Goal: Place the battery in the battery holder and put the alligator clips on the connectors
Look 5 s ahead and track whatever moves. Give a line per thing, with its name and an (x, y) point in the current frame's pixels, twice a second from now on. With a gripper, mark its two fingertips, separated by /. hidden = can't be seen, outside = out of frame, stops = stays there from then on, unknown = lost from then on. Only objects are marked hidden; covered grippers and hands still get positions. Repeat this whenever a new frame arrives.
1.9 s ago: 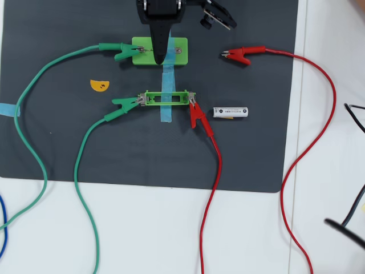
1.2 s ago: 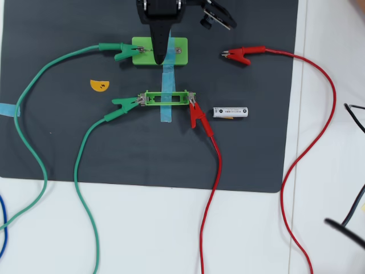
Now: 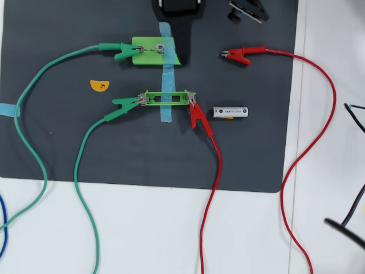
black robot gripper: (184, 64)/(183, 60) (244, 119)/(242, 112) (248, 124)/(247, 108) (238, 126)/(237, 108) (230, 125)/(230, 106) (229, 122)/(229, 105) (228, 121)/(228, 105) (227, 116)/(227, 104) stops

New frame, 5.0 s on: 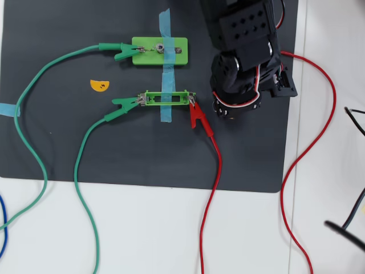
white AA battery: hidden (222, 107) (199, 105) (175, 103) (169, 102) (168, 102) (171, 101) (170, 98) stops
black robot gripper: (227, 114)/(226, 104) (217, 116)/(216, 103) (192, 113)/(192, 100) (165, 110)/(166, 98) (160, 109)/(161, 97) (159, 109)/(160, 96) (164, 109)/(164, 96) (163, 106)/(163, 94) (164, 105)/(164, 94) stops

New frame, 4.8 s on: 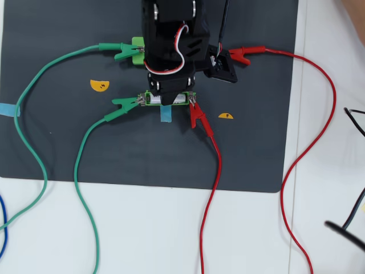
black robot gripper: (167, 104)/(166, 94) (166, 102)/(166, 94) (167, 103)/(166, 96) (167, 108)/(166, 100) (165, 108)/(164, 100) (163, 106)/(162, 99) (163, 105)/(162, 98) (187, 89)/(185, 84) (238, 63)/(235, 59) (259, 61)/(256, 55) (255, 65)/(252, 56)

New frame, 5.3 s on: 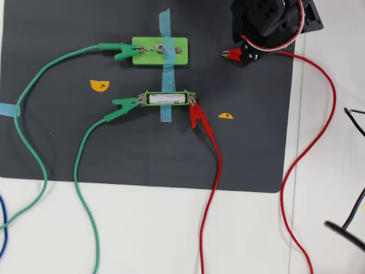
black robot gripper: (251, 59)/(248, 49) (253, 68)/(253, 50) (251, 81)/(252, 49) (253, 82)/(254, 44) (248, 79)/(250, 43) (244, 78)/(247, 43) (245, 75)/(248, 42) (244, 75)/(247, 42) (242, 75)/(246, 42) (248, 79)/(250, 45) (246, 79)/(249, 46)

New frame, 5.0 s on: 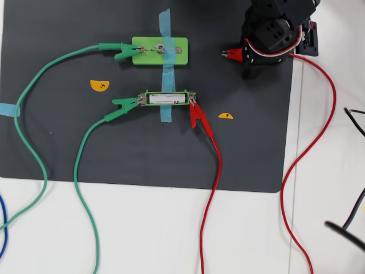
red alligator clip: (243, 54) (244, 54) (244, 55) (241, 56) (233, 57) (218, 63) (208, 59) (205, 58) (202, 57) stops
black robot gripper: (246, 79)/(249, 46) (247, 73)/(249, 46) (247, 67)/(249, 47) (244, 64)/(245, 48) (235, 66)/(236, 49) (218, 71)/(221, 55) (208, 67)/(213, 53) (205, 66)/(210, 51) (201, 65)/(207, 50) stops

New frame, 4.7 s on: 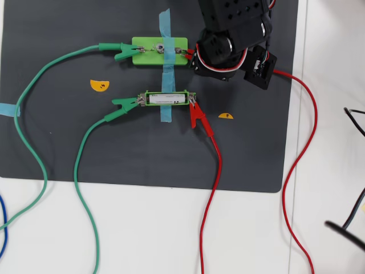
black robot gripper: (201, 65)/(206, 50) (199, 65)/(206, 51) (198, 65)/(205, 51) (197, 66)/(204, 51) (194, 65)/(202, 51) (192, 65)/(200, 51) (190, 64)/(198, 50) (188, 66)/(197, 50) (181, 82)/(197, 50) (172, 102)/(196, 50) (174, 107)/(198, 49)

